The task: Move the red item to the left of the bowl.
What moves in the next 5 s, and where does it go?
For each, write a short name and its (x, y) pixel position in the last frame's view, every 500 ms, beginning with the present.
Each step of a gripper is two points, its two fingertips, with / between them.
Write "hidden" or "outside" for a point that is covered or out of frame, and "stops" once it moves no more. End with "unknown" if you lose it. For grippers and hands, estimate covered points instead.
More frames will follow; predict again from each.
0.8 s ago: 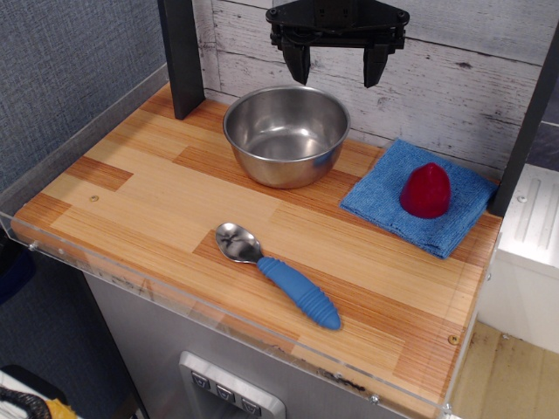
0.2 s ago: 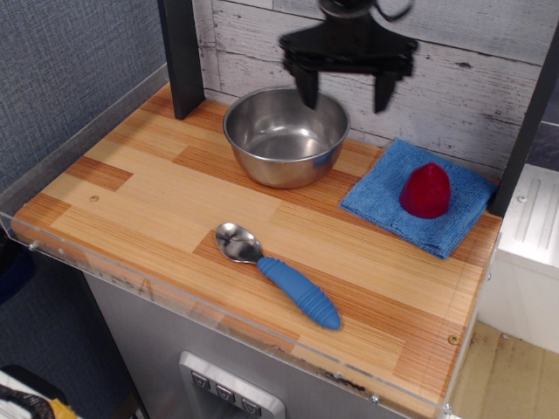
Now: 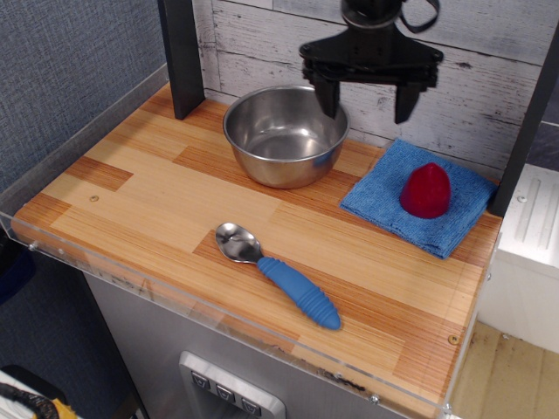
red cone-shaped toy: (425, 191) (425, 191) (424, 190) (422, 189) (422, 162) (411, 121) (313, 86) (215, 89) (153, 100) (159, 115) (179, 123)
black robot gripper: (331, 117)/(400, 122) (373, 153)/(442, 161) (385, 189)/(451, 201) (389, 206)/(447, 218) (390, 182)/(448, 192) (378, 143)/(438, 150) (280, 109)/(342, 112) (188, 115)/(247, 111) (129, 126)/(184, 119) (137, 139)/(187, 134) (158, 145)/(205, 140)

